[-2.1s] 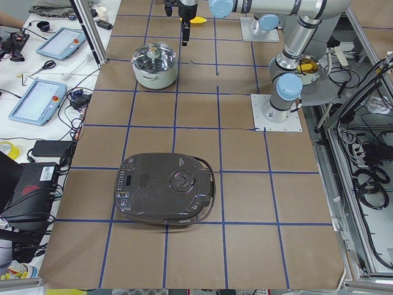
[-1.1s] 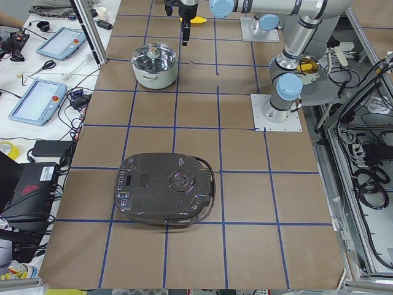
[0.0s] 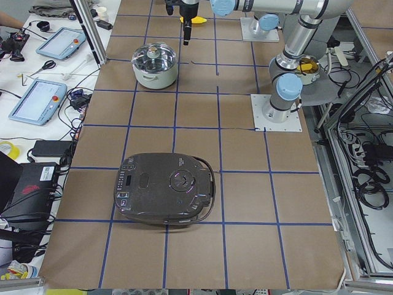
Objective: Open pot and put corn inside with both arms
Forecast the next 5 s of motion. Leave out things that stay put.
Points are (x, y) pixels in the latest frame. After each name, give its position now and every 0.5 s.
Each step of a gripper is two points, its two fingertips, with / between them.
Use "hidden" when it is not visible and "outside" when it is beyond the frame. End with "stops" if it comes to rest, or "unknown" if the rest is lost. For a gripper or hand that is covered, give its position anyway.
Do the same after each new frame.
robot's left gripper: (186, 47)/(185, 34) (186, 46)/(186, 34) (186, 47)/(185, 35) (175, 53)/(175, 41) (158, 56)/(159, 44) (153, 58)/(154, 47) (153, 59)/(153, 50) (151, 59)/(152, 50) (150, 58)/(151, 50) (149, 54)/(150, 48) (145, 57)/(146, 52)
robot's right gripper: outside outside outside outside (194, 2)/outside (192, 14)/(194, 6) (189, 19)/(192, 10) (187, 23)/(189, 14) (189, 26)/(189, 18) (189, 27)/(190, 23) (182, 18)/(182, 14)

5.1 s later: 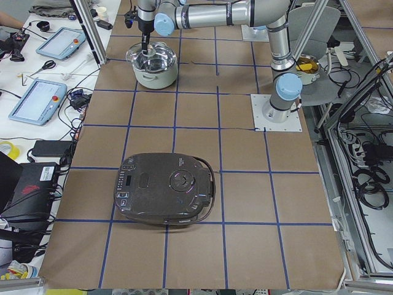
glass pot lid: (148, 56) (157, 83) (166, 110) (171, 124) stops
yellow corn cob: hidden hidden (155, 31) (154, 37) (154, 48) (153, 56) (153, 62) (153, 68) stops
robot's left gripper: (145, 63)/(145, 57) (147, 92)/(148, 86) (161, 116)/(162, 109) (167, 124)/(168, 116) (168, 123)/(168, 116) (168, 124)/(169, 117) (165, 126)/(167, 112) (162, 113)/(164, 99) (163, 79)/(164, 65) (172, 50)/(172, 38) (179, 44)/(179, 32)
robot's right gripper: (179, 15)/(180, 12) (169, 11)/(170, 8) (157, 26)/(158, 23) (148, 47)/(150, 44) (150, 57)/(151, 54) (149, 56)/(149, 48) (155, 45)/(154, 37) (165, 20)/(165, 12) (179, 1)/outside (192, 2)/outside (194, 1)/outside

